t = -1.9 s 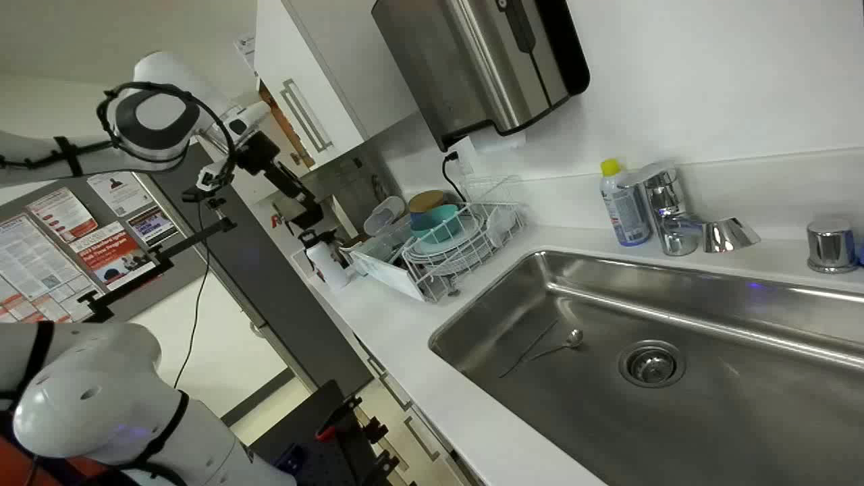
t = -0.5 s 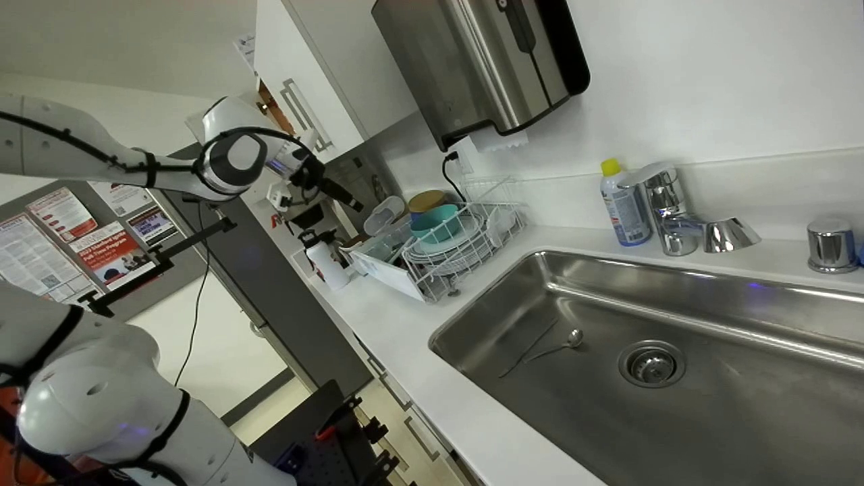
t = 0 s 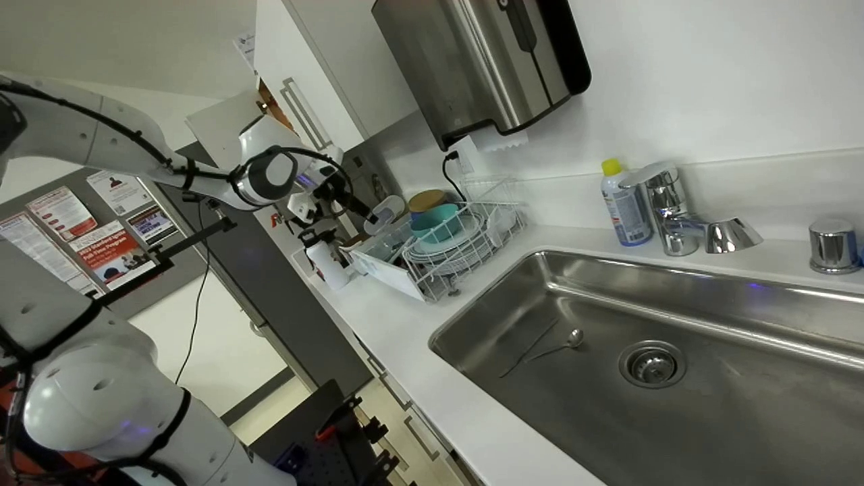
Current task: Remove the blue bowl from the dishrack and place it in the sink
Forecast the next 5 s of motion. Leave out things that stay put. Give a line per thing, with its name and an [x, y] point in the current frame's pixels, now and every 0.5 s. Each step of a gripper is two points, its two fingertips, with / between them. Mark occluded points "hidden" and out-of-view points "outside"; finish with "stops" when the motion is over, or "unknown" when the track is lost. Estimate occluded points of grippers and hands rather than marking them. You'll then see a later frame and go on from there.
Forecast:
teal blue bowl: [437, 228] [437, 228] [437, 228] [437, 228] [437, 228] [433, 227] [427, 224] [420, 222] [419, 220] [419, 212] [410, 206]
gripper: [375, 220]/[361, 213] [376, 221]/[361, 213] [385, 223]/[374, 212] [403, 227]/[394, 213] [417, 231]/[410, 217] [422, 236]/[416, 222] [423, 235]/[419, 227] [422, 229]/[422, 229] [423, 228]/[423, 228] [421, 224]/[421, 223] [409, 217]/[409, 217]

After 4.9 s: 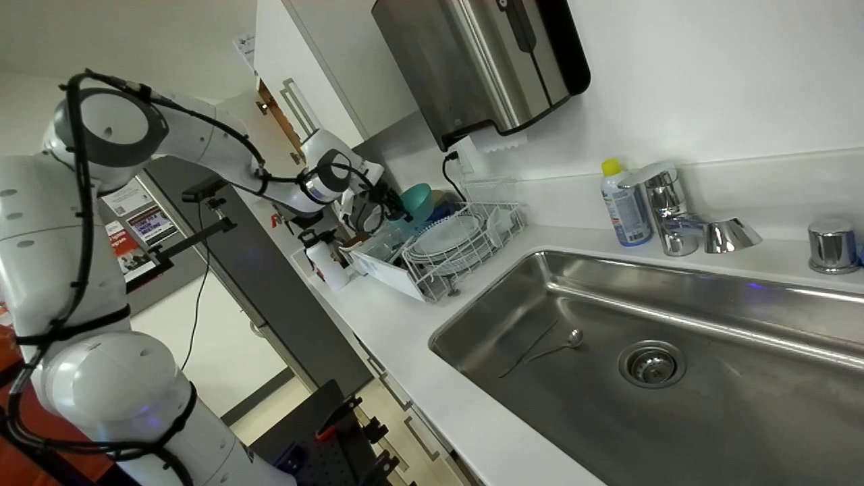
teal blue bowl: [410, 207] [405, 202] [401, 210] [404, 214] [441, 227] [477, 252] [495, 266] [514, 284] [533, 308] [550, 330] [563, 344]
gripper: [410, 218]/[410, 218] [400, 210]/[400, 210] [388, 216]/[389, 215] [389, 220]/[390, 219] [420, 233]/[421, 233] [460, 262]/[461, 262] [484, 286]/[484, 285] [488, 293]/[489, 292] [521, 326]/[522, 325] [539, 348]/[539, 347] [553, 360]/[553, 358]

